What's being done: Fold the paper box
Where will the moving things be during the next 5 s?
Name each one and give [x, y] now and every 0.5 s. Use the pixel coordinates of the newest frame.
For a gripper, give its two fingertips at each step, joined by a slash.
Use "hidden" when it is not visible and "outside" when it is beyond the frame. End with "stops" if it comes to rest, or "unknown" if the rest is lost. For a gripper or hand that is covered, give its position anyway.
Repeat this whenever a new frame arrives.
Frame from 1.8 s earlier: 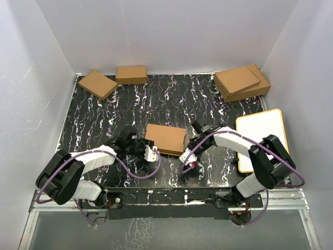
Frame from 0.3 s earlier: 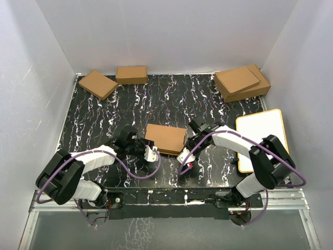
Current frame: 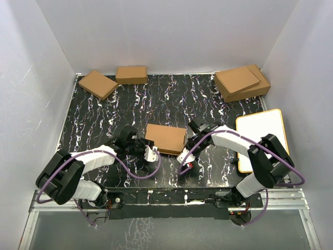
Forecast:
robot's right gripper: [183, 156]/[182, 154] [183, 157]/[182, 156] [181, 161]/[180, 160] [181, 160]/[180, 160] [181, 160]/[180, 160] [180, 161]/[179, 161] [179, 163]/[178, 162] [179, 163]/[178, 162] [180, 160]/[179, 160] [181, 159]/[179, 158] [181, 157]/[178, 156]

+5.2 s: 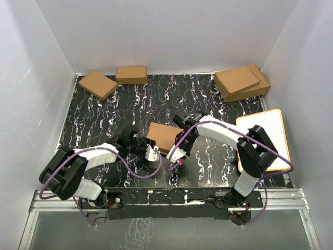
robot's left gripper: [155, 145]/[154, 152] [155, 145]/[154, 152] [156, 145]/[155, 152] [156, 145]/[155, 152] [156, 145]/[155, 152] [156, 145]/[155, 152] [156, 144]/[155, 151] [156, 144]/[155, 151] [156, 144]/[155, 151] [156, 144]/[155, 150] [151, 143]/[150, 158]
robot's right gripper: [179, 155]/[175, 153] [186, 155]/[181, 144] [182, 157]/[181, 143] [181, 159]/[182, 144] [180, 160]/[181, 144] [179, 158]/[181, 142] [180, 155]/[181, 146] [180, 157]/[182, 143] [181, 152]/[182, 144] stops

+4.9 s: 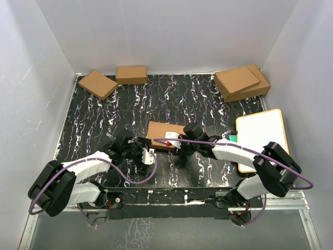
brown cardboard box: [165, 136] [165, 136] [166, 136] [167, 136] [167, 136] [172, 135] [173, 134] stops
robot's left gripper: [152, 143]/[150, 159] [151, 141]/[151, 150] [152, 142]/[152, 144] [152, 132]/[154, 136] [155, 151]/[156, 151] [164, 149]/[165, 149] [160, 145]/[162, 145] [148, 140]/[161, 137] [155, 146]/[166, 138] [158, 143]/[167, 135] [162, 141]/[170, 132]
robot's right gripper: [181, 150]/[182, 144] [181, 150]/[182, 144] [181, 150]/[182, 144] [182, 141]/[186, 128] [181, 120]/[182, 119] [182, 131]/[183, 130] [188, 132]/[190, 129] [185, 124]/[190, 120] [185, 130]/[188, 130] [188, 130]/[189, 130] [188, 131]/[189, 131]

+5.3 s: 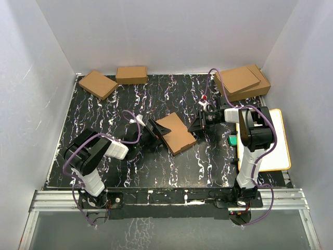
brown cardboard box: [175, 134] [176, 131] [177, 128] [178, 125] [169, 120] [155, 113] [121, 101] [106, 103] [99, 108] [92, 112] [91, 113]
robot's left gripper: [163, 140]/[170, 130] [164, 136]/[170, 128] [165, 134]/[171, 128] [168, 128]/[173, 123] [175, 130]/[179, 127] [148, 118]/[152, 117] [118, 106]/[123, 105] [88, 108]/[101, 110] [95, 103]/[113, 104] [113, 76]/[130, 75] [112, 61]/[128, 62]
robot's right gripper: [188, 131]/[189, 131] [189, 130]/[190, 131] [190, 130]/[190, 130] [191, 130]/[192, 130] [190, 131]/[191, 132] [191, 122]/[195, 120] [193, 121]/[196, 118] [193, 121]/[196, 118] [193, 122]/[197, 119] [211, 71]/[227, 57] [223, 40]/[244, 28]

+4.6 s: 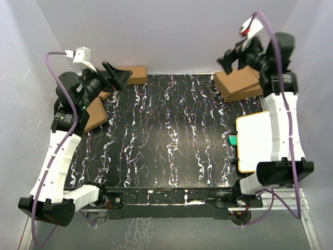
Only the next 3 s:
robot's left gripper: [115, 72]/[131, 71] [112, 61]/[128, 62] [112, 64]/[129, 65] [113, 65]/[129, 66] [113, 66]/[130, 67] [115, 79]/[117, 79] [112, 110]/[113, 110]
robot's right gripper: [216, 60]/[234, 45] [223, 40]/[244, 30] [225, 37]/[246, 31] [225, 37]/[246, 31] [225, 38]/[246, 33] [210, 68]/[225, 61] [204, 89]/[215, 84]

